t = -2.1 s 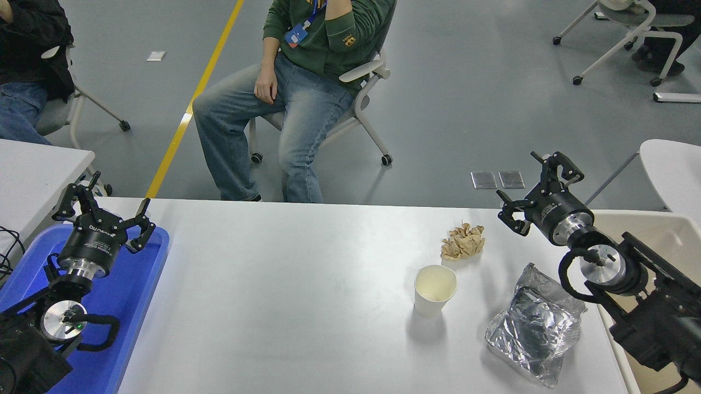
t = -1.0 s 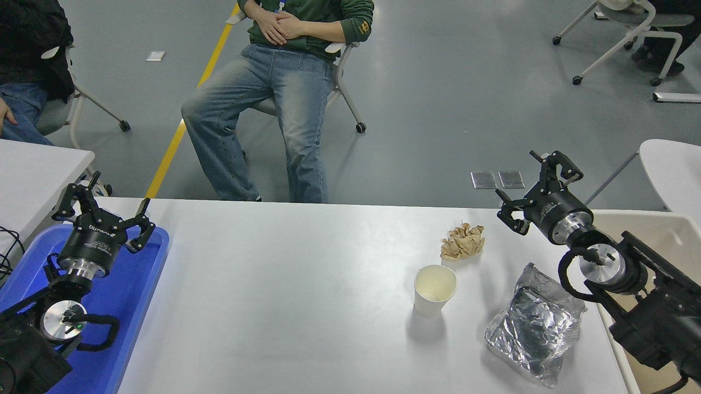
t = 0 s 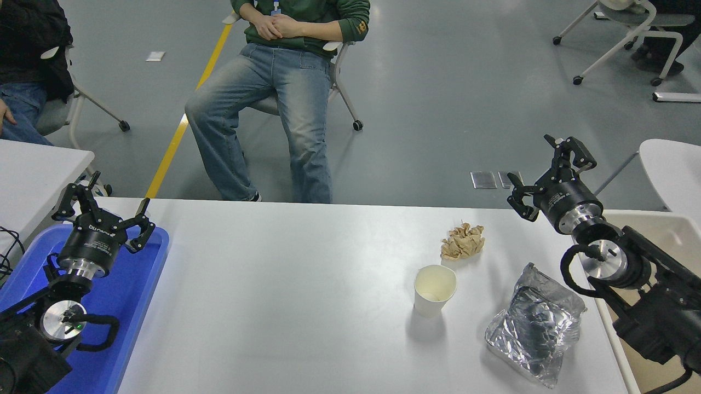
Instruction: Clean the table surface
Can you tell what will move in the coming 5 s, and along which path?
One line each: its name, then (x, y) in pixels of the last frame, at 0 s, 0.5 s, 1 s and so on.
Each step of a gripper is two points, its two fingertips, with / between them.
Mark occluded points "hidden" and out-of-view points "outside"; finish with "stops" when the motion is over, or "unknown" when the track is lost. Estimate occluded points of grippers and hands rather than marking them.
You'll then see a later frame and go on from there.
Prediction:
robot's right gripper: (550, 134)/(515, 168) (522, 143)/(495, 180) (508, 149)/(488, 188) (505, 154)/(491, 194) (502, 148)/(497, 190) (483, 188)/(501, 220) (461, 241)/(492, 262) (444, 273)/(479, 289) (439, 285)/(475, 299) (429, 284)/(465, 296) (427, 281)/(458, 291)

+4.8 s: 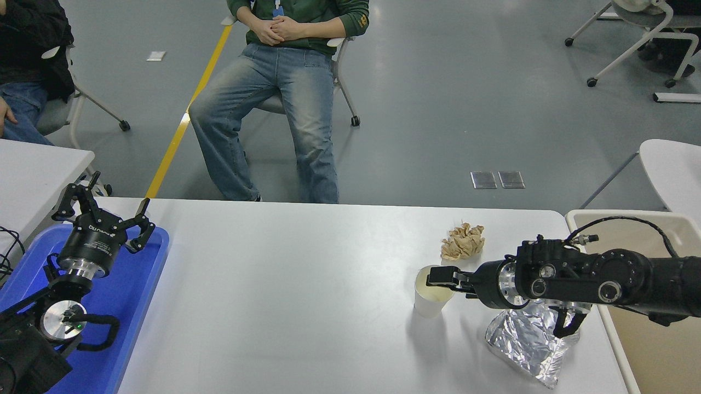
white paper cup: (435, 290) (434, 290) (433, 288) (438, 283) (463, 257) (521, 208) (564, 185) (582, 184) (630, 188) (662, 207) (670, 234)
robot's right gripper: (426, 281)/(459, 292) (431, 283)/(451, 288) (442, 289)/(442, 289) (444, 287)/(444, 287) (477, 256)/(477, 256) (534, 209)/(534, 209) (581, 184)/(581, 184) (591, 185)/(591, 185) (644, 190)/(644, 190) (681, 213)/(681, 213) (691, 246)/(691, 246)

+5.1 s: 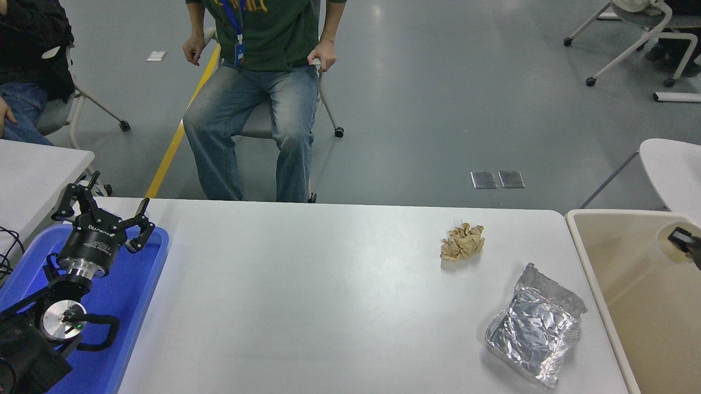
white paper cup: (670, 241) (662, 265) (650, 293) (622, 359) hidden hidden hidden hidden hidden hidden hidden
robot's right gripper: (690, 253)/(690, 253) (678, 281)/(678, 281) (653, 273)/(694, 304) (662, 266)/outside (682, 259)/outside (673, 232)/(699, 273) (608, 186)/(621, 227) (515, 173)/(517, 214) (472, 168)/(462, 209) (467, 159)/(443, 197) (468, 162)/(441, 198)

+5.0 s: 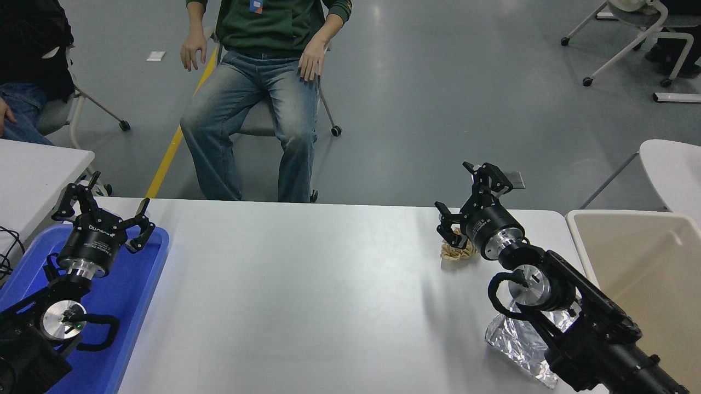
silver foil bag: (536, 325) (536, 325) (536, 325) (536, 325) (536, 325) (536, 325) (536, 325) (536, 325) (536, 325) (552, 332) (579, 318)
robot's right gripper: (468, 162)/(441, 198) (469, 168)/(445, 205) (472, 180)/(463, 219) (503, 190)/(508, 228) (547, 225)/(567, 259) (578, 290)/(613, 320) (562, 321)/(601, 350) (544, 332)/(581, 356) (558, 347)/(559, 347) (575, 347)/(575, 347) (593, 335)/(593, 335)

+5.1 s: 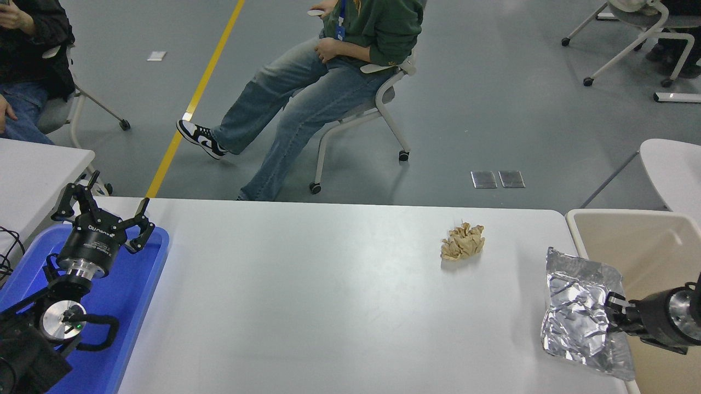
silver foil bag: (586, 313) (636, 283) (671, 258) (684, 247) (692, 239) (691, 240) (668, 254) (646, 266) (644, 260) (646, 263) hidden
robot's right gripper: (599, 329)/(599, 329) (659, 298)/(659, 298) outside outside outside outside outside (671, 287)/(671, 287) (660, 271)/(674, 296) (667, 259)/(686, 302) (663, 256)/(675, 300)

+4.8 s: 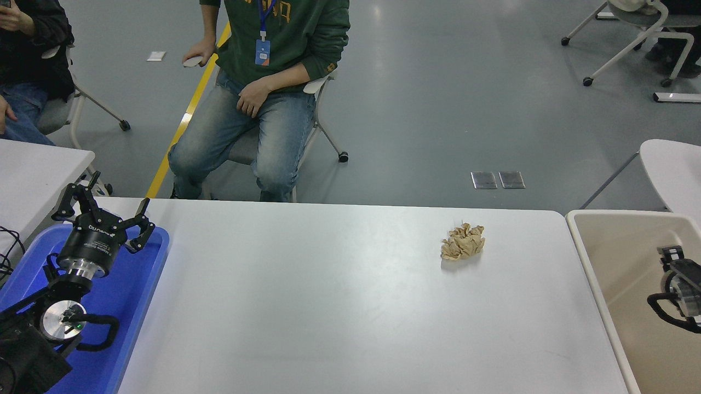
robot's right gripper: (668, 258)/(682, 302) (641, 243)/(650, 287) (561, 180)/(554, 222) (490, 159)/(472, 199) (456, 174)/(434, 212) (457, 167)/(431, 203) (479, 158)/(451, 192) (479, 169)/(458, 204) (478, 171)/(458, 206) (473, 171)/(455, 207) (452, 183)/(457, 218)

